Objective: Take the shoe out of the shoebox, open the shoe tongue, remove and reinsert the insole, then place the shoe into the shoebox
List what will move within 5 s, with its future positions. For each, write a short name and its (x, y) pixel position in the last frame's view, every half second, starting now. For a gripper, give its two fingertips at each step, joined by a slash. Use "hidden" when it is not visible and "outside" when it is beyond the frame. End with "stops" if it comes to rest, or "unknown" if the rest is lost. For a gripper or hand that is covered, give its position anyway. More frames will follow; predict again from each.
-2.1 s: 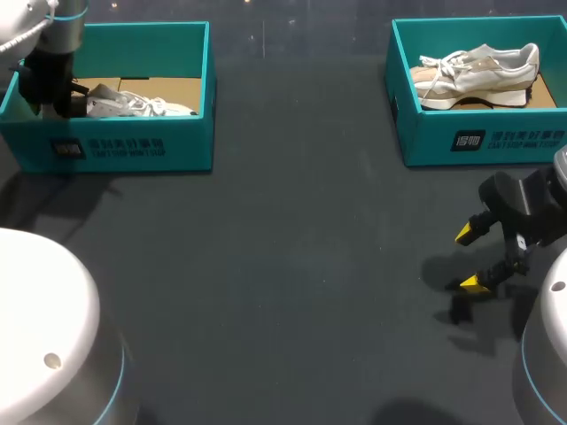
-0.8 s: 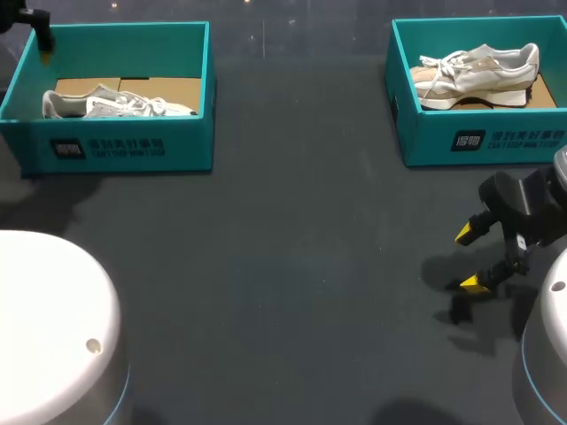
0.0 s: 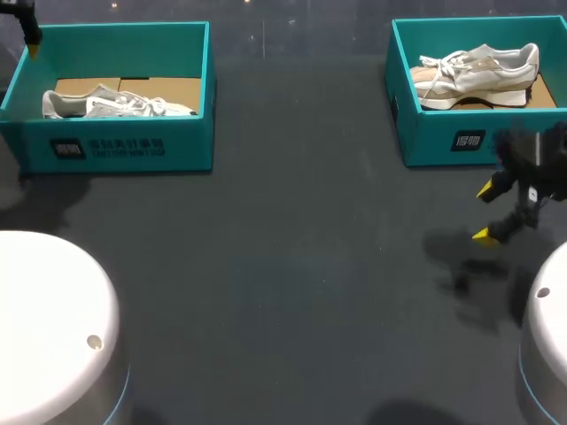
robot's right gripper: (477, 242)/(480, 204) (506, 164)/(524, 136) (515, 132)/(531, 104) (523, 94)/(556, 73) (518, 55)/(558, 45) (511, 47)/(554, 38) (497, 37)/(542, 28) (501, 44)/(544, 34) (507, 53)/(550, 42) (517, 59)/(553, 52) (518, 63)/(551, 57)

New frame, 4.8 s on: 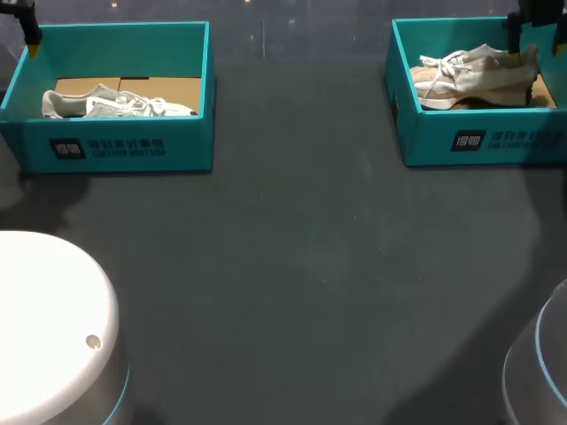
beige and white sneaker: (477, 79) (477, 79) (477, 79) (477, 79) (476, 78) (478, 70) (483, 53) (489, 34) (494, 14) (468, 13) (442, 12)
robot's right gripper: (518, 62)/(551, 55) (521, 69)/(552, 65) (517, 78)/(548, 76) (514, 81)/(541, 80) (529, 79)/(537, 78) (534, 69)/(542, 68) (543, 63)/(551, 63) (556, 44)/(564, 44) (564, 17)/outside outside (519, 16)/(528, 15)

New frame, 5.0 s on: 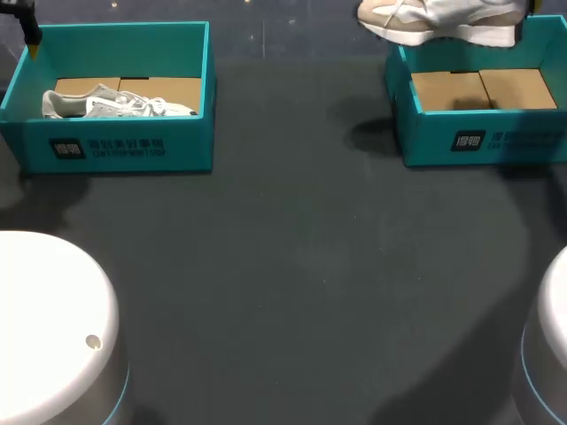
beige and white sneaker: (442, 12) (393, 50) (370, 93) (349, 140) (327, 187) (317, 211) (313, 232) (304, 252) (299, 263) stops
robot's right gripper: (519, 16)/(528, 15) (474, 53)/(483, 52) (457, 95)/(468, 93) (429, 157)/(439, 155) (421, 173)/(431, 172) (407, 202)/(416, 201) (401, 226)/(410, 226) (389, 244)/(398, 243) (381, 254)/(389, 253) (382, 262)/(391, 261) (373, 264)/(396, 262)

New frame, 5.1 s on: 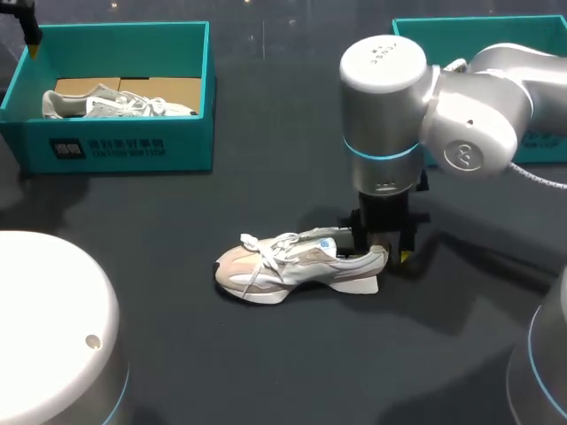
robot's right gripper: (369, 262)/(396, 260) (349, 232)/(398, 226) (369, 233)/(406, 216) (397, 244)/(412, 220) (432, 259)/(425, 225) (439, 267)/(432, 230) (445, 284)/(440, 245) (439, 282)/(435, 244) (420, 280)/(417, 242) (404, 281)/(402, 242) (388, 281)/(385, 241)

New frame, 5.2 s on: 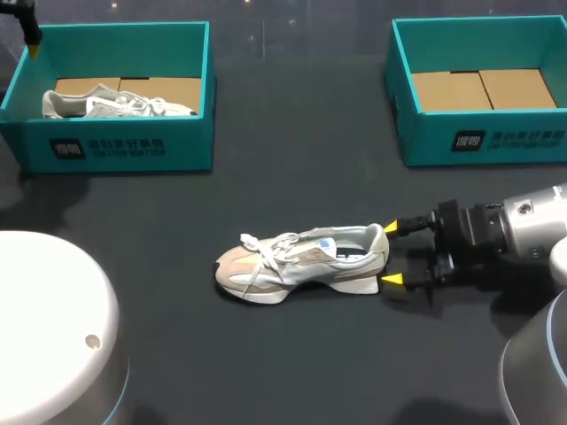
robot's left gripper: (30, 55)/outside (30, 55)/outside (30, 55)/outside (30, 55)/outside (30, 55)/outside (30, 55)/outside (33, 58)/outside (71, 77)/(17, 88) (77, 80)/(35, 100) (110, 100)/(93, 126) (108, 107)/(118, 130)
robot's right gripper: (383, 282)/(380, 242) (372, 283)/(369, 242) (364, 284)/(360, 244) (357, 284)/(352, 244) (352, 282)/(348, 247) stops

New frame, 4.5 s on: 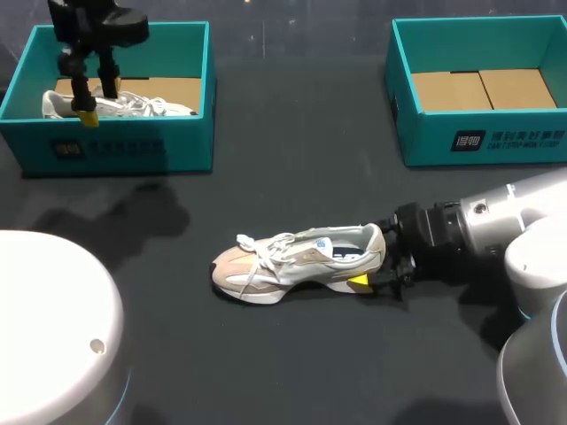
robot's left gripper: (110, 100)/(93, 126) (108, 107)/(118, 130) (132, 142)/(167, 167) (138, 150)/(181, 172) (189, 193)/(245, 200) (208, 207)/(264, 205) (246, 219)/(299, 216) (277, 226)/(328, 224) (295, 231)/(342, 234) (301, 237)/(337, 242) (296, 246)/(327, 253)

